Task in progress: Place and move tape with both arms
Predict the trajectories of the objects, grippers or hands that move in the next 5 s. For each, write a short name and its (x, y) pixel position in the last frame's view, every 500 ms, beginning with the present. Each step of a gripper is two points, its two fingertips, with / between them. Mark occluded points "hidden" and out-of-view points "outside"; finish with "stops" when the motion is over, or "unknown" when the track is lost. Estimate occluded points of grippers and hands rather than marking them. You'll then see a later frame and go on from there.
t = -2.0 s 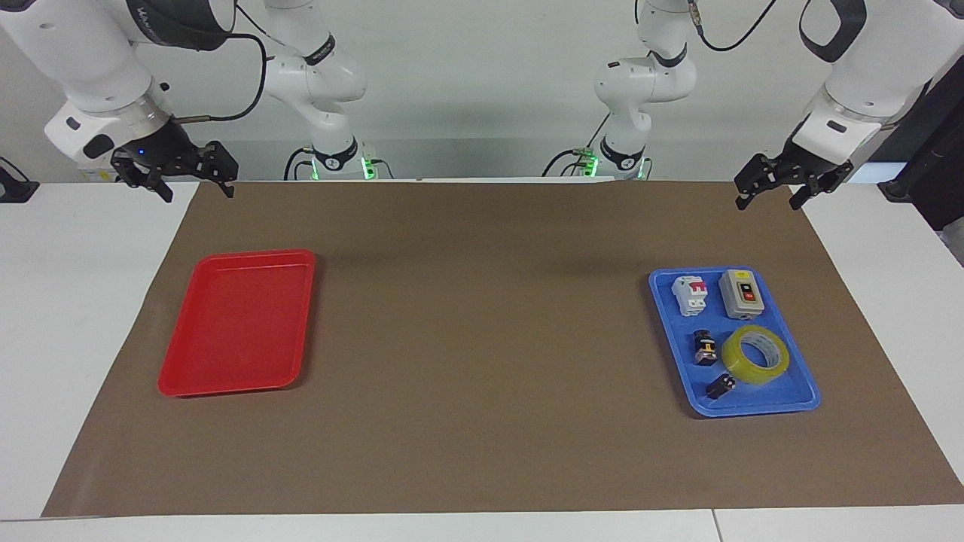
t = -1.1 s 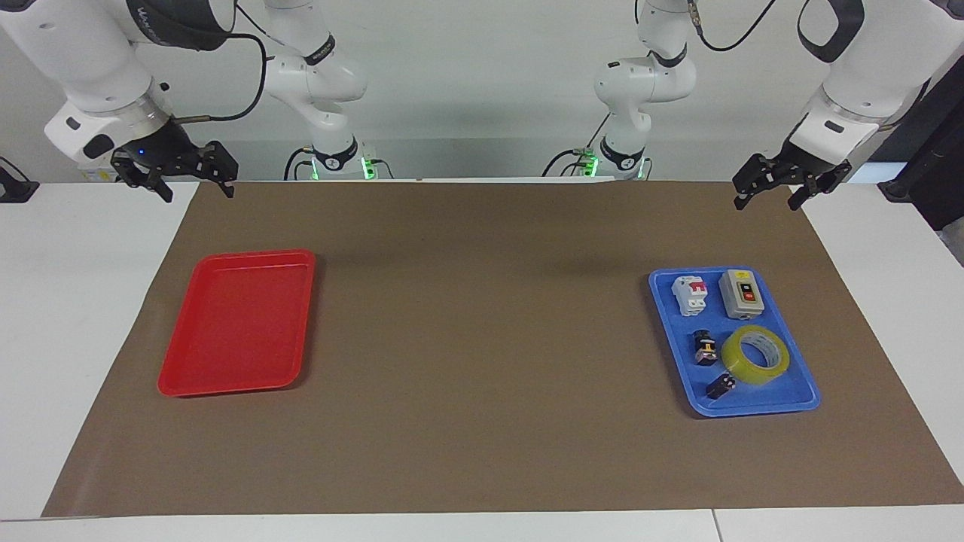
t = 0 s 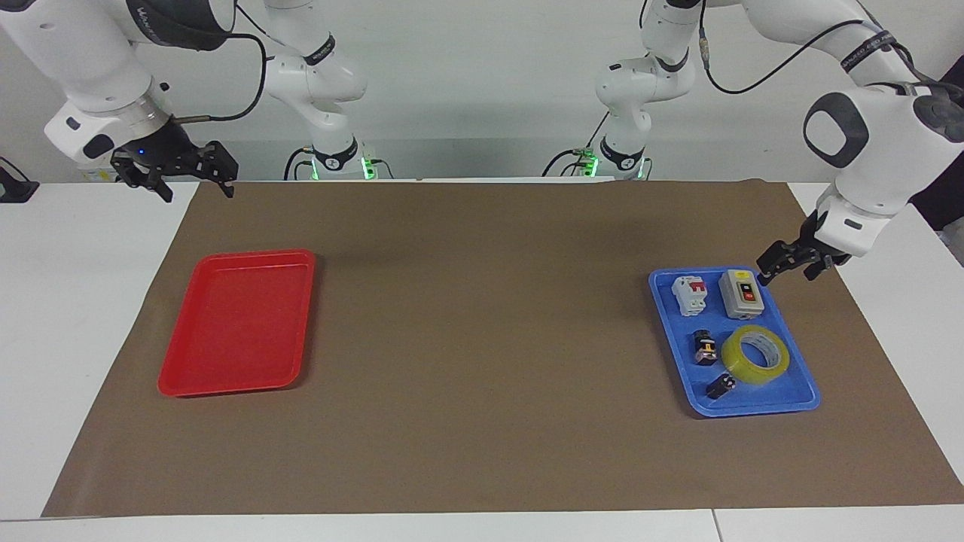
yellow tape roll: (755, 354) (755, 354) (755, 354) (755, 352) (756, 337) (734, 298) (605, 301) (510, 305) (467, 311) stops
robot's left gripper: (765, 282)/(809, 277) (774, 328)/(812, 320) (761, 345)/(796, 337) (756, 347)/(774, 343) (776, 338)/(785, 336) (756, 298)/(766, 296) (610, 305)/(620, 304) (518, 307)/(527, 307) (482, 316)/(491, 316) (479, 313)/(510, 312) (580, 292)/(625, 286)

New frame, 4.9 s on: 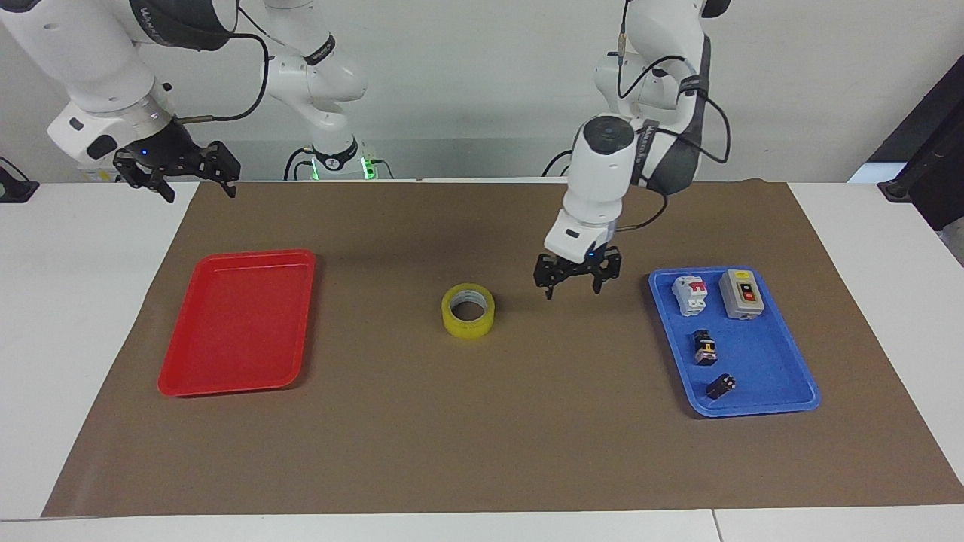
yellow tape roll: (468, 310) (468, 310) (468, 310) (468, 310) (468, 310) (467, 309) (430, 305) (306, 301) (243, 309) stops
robot's left gripper: (552, 297)/(596, 292) (657, 270)/(702, 263) (744, 224)/(793, 218) (749, 209)/(798, 206) (728, 209)/(778, 208) stops
robot's right gripper: (174, 198)/(231, 194) (307, 232)/(361, 225) (401, 301)/(447, 295) (430, 315)/(472, 310) (429, 315)/(463, 312) (438, 314)/(455, 312) (421, 314)/(431, 313) (261, 307)/(272, 306) (218, 317)/(228, 315) stops

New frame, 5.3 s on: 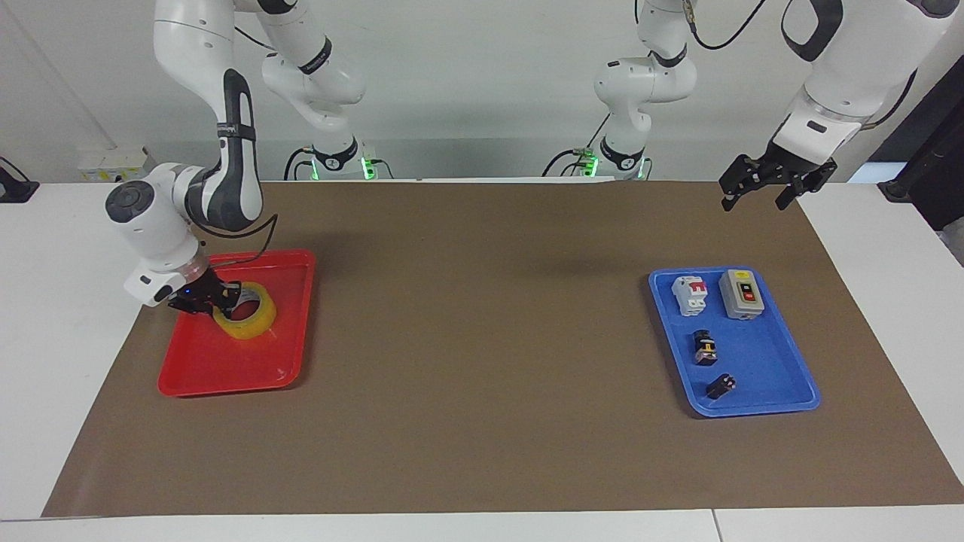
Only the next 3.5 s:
robot's right gripper: (217, 318)/(227, 316) (196, 313)/(230, 306) (162, 256)/(218, 247) (156, 204)/(215, 195) (170, 194)/(226, 186) (160, 190)/(217, 185) stops

